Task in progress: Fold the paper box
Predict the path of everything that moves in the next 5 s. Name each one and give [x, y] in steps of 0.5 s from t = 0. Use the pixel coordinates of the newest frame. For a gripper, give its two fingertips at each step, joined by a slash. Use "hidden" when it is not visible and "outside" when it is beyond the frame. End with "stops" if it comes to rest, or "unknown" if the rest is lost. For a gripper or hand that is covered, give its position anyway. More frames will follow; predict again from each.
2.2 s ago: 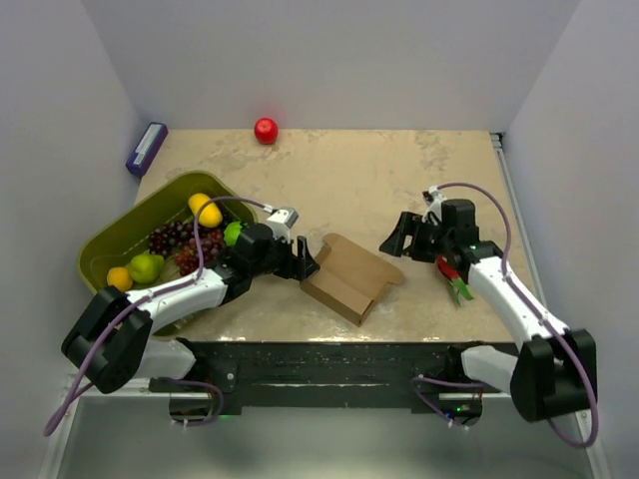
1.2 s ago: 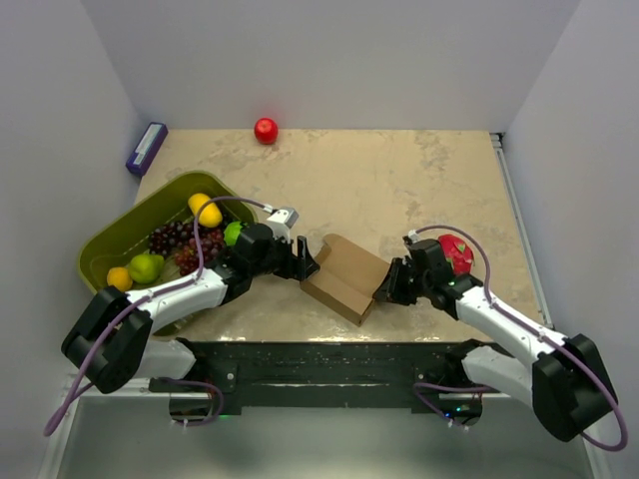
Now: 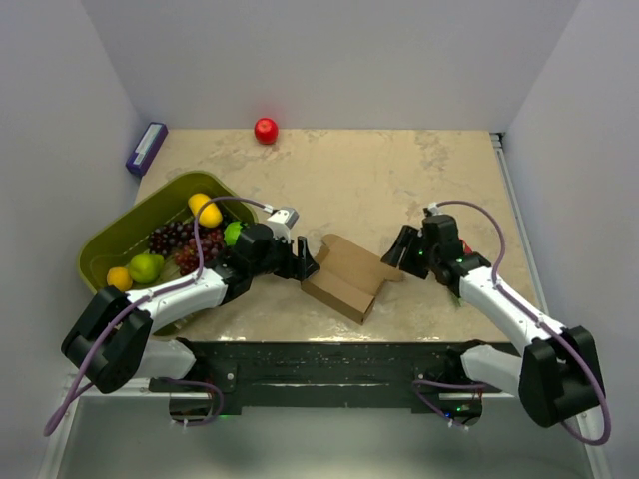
brown paper box: [350, 278] [350, 278] [350, 278] [350, 271] [352, 273] [348, 293] [347, 293] [350, 293] [354, 283] [353, 270] [350, 264]
small orange and blue toy: hidden hidden hidden hidden hidden [356, 321] [357, 321] [362, 319] [368, 305] [367, 289] [364, 281]
robot's left gripper: [300, 260]/[319, 266] [300, 260]/[319, 266] [300, 260]/[319, 266] [300, 261]/[319, 267] [301, 261]/[320, 266] [301, 258]/[324, 264] [299, 247]/[323, 255] [310, 269]/[321, 274] [320, 276]/[321, 277] [320, 241]/[325, 243] [315, 246]/[327, 250]
robot's right gripper: [383, 260]/[399, 266] [392, 275]/[411, 284] [391, 279]/[395, 281] [393, 267]/[393, 267] [394, 277]/[394, 277] [393, 282]/[393, 282] [393, 281]/[393, 281] [394, 279]/[394, 279] [397, 269]/[397, 269] [397, 247]/[397, 247] [392, 251]/[392, 251]

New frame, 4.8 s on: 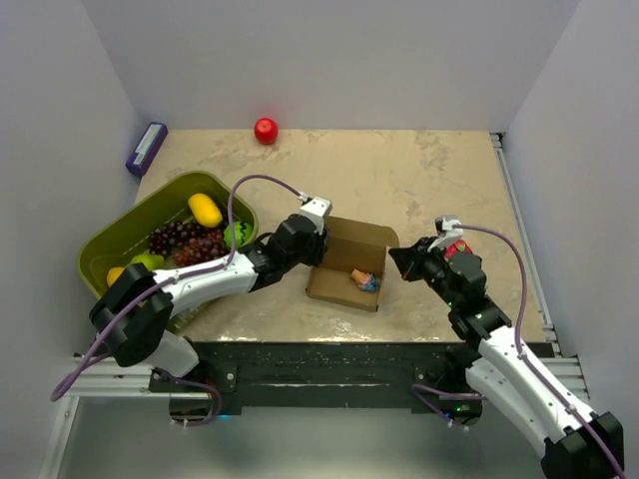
brown paper box: [349, 263] [350, 264] [353, 266] [355, 268] [354, 272] [353, 276] [355, 279] stops
small orange and blue toy: [364, 280] [364, 282] [367, 282] [369, 278] [368, 280] [367, 282] [370, 282] [374, 282] [376, 284] stops
robot's left gripper: [316, 243]/[326, 248] [309, 249]/[322, 254] [312, 255]/[315, 256] [314, 265]/[315, 265] [314, 265]/[314, 265] [314, 266]/[315, 266] [316, 269]/[317, 269] [324, 273]/[324, 273] [324, 278]/[325, 278] stops
robot's right gripper: [391, 250]/[391, 250] [393, 252]/[393, 252] [394, 253]/[394, 253] [394, 255]/[398, 254] [394, 263]/[409, 263] [393, 264]/[403, 264] [390, 272]/[398, 272] [386, 278]/[391, 279] [385, 283]/[395, 284] [384, 280]/[405, 284] [372, 252]/[392, 257]

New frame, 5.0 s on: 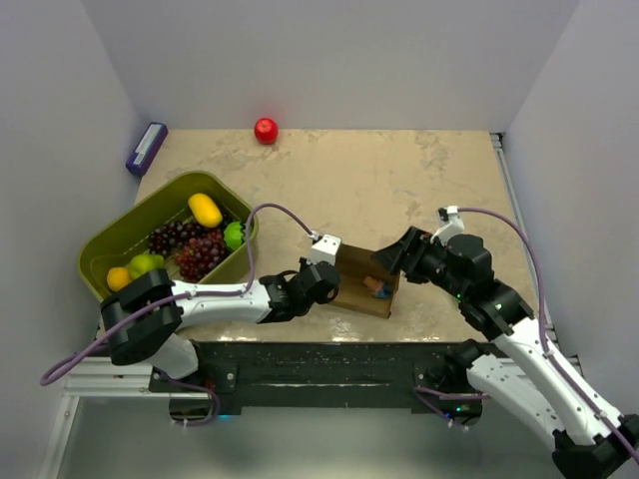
brown paper box: [359, 280] [359, 283] [359, 283] [359, 283] [361, 287] [363, 293] stops
small orange and blue toy: [377, 287] [377, 287] [376, 287] [376, 287] [380, 290] [383, 297] [383, 305] stops
robot's left gripper: [323, 278]/[324, 279] [323, 279]/[326, 280] [310, 272]/[330, 280] [313, 269]/[323, 275] [326, 274]/[327, 274] [325, 281]/[329, 284] [316, 277]/[334, 287] [320, 272]/[336, 283] [334, 268]/[340, 272] stops
robot's right gripper: [373, 254]/[393, 259] [367, 231]/[386, 236] [361, 233]/[381, 240] [361, 235]/[381, 241] [358, 241]/[378, 247] [357, 260]/[376, 266] [367, 265]/[388, 274] [380, 261]/[404, 271] [409, 281]/[423, 288] [405, 302]/[416, 307] [404, 309]/[411, 313]

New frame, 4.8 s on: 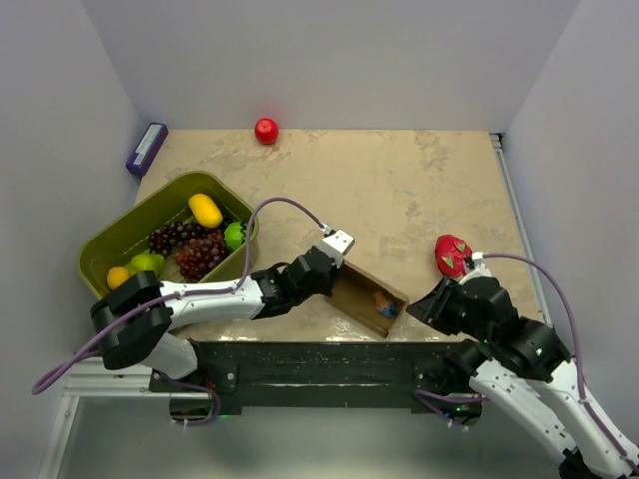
brown paper box: [365, 296] [364, 296] [363, 293] [364, 292] [364, 292] [364, 290] [361, 290] [364, 290] [360, 290] [353, 290] [345, 288]
robot's left gripper: [338, 270]/[338, 270] [338, 269]/[338, 269] [336, 267]/[336, 267] [333, 268]/[333, 268] [333, 273]/[333, 273] [318, 278]/[333, 286] [302, 278]/[325, 291] [321, 243]/[348, 259] [322, 251]/[347, 265] [311, 260]/[338, 270] [301, 262]/[329, 271]
robot's right gripper: [408, 308]/[416, 312] [403, 308]/[406, 310] [399, 304]/[404, 307] [411, 296]/[428, 306] [393, 267]/[406, 277] [383, 288]/[394, 297] [380, 290]/[393, 300] [389, 284]/[407, 297] [383, 299]/[401, 313] [380, 300]/[383, 303] [380, 301]/[380, 302]

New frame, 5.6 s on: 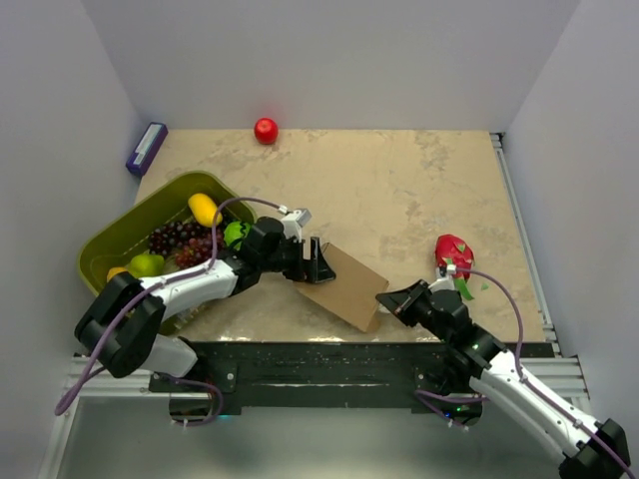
brown paper box: [343, 287] [343, 292] [336, 301] [329, 305] [326, 312] [332, 314] [341, 314] [339, 314] stops
green bin of fruit: [168, 249] [168, 249] [168, 249] [162, 251] [153, 253] stops
robot's left gripper: [315, 271]/[334, 274] [321, 280]/[332, 281] [313, 285]/[324, 283] [304, 293]/[315, 289] [298, 307]/[309, 303] [301, 301]/[312, 295] [299, 248]/[319, 248] [281, 220]/[302, 235] [297, 256]/[309, 281] [306, 267]/[314, 288] [312, 276]/[313, 277]
robot's right gripper: [378, 298]/[378, 298] [370, 289]/[390, 295] [354, 277]/[382, 267] [306, 335]/[336, 311] [311, 329]/[340, 311] [325, 323]/[343, 312] [340, 334]/[357, 322] [347, 319]/[361, 308] [337, 328]/[348, 315] [334, 328]/[343, 315] [335, 322]/[345, 309]

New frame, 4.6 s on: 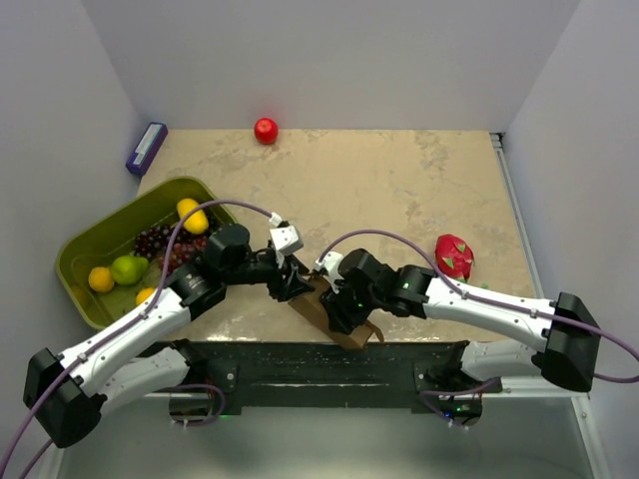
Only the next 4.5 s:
brown paper box: [333, 311] [338, 310] [343, 310] [346, 309] [344, 309] [347, 304] [350, 299] [352, 299] [350, 305] [348, 305]
robot's left gripper: [309, 272]/[315, 287] [313, 274]/[313, 275] [314, 281]/[315, 281] stops
robot's right gripper: [332, 326]/[342, 313] [335, 320]/[345, 308] [339, 317]/[352, 302] [340, 313]/[352, 300] [337, 313]/[348, 300] [337, 309]/[354, 287] [341, 303]/[356, 285] [339, 295]/[366, 276] [367, 296]/[399, 290] [379, 316]/[406, 315]

